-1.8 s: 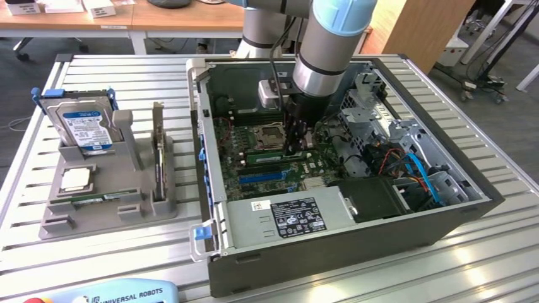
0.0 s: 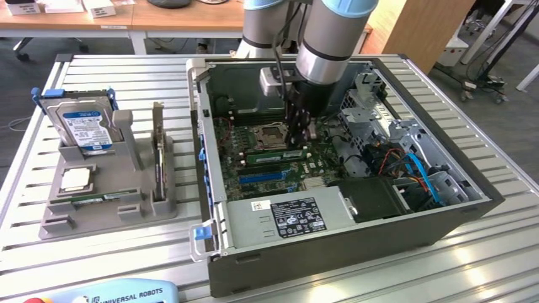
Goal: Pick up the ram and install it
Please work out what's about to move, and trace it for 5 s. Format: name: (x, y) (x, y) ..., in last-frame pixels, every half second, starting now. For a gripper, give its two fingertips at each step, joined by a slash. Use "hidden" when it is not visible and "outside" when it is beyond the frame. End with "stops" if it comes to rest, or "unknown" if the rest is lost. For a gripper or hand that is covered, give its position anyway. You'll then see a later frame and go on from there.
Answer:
gripper: (290, 144)/(291, 147) (291, 140)/(292, 143) (291, 138)/(293, 141) (291, 137)/(293, 141) (291, 137)/(293, 141) (291, 138)/(293, 141) (292, 139)/(292, 139) (292, 139)/(292, 139) (293, 139)/(293, 139) (298, 139)/(298, 139) (304, 138)/(304, 138)

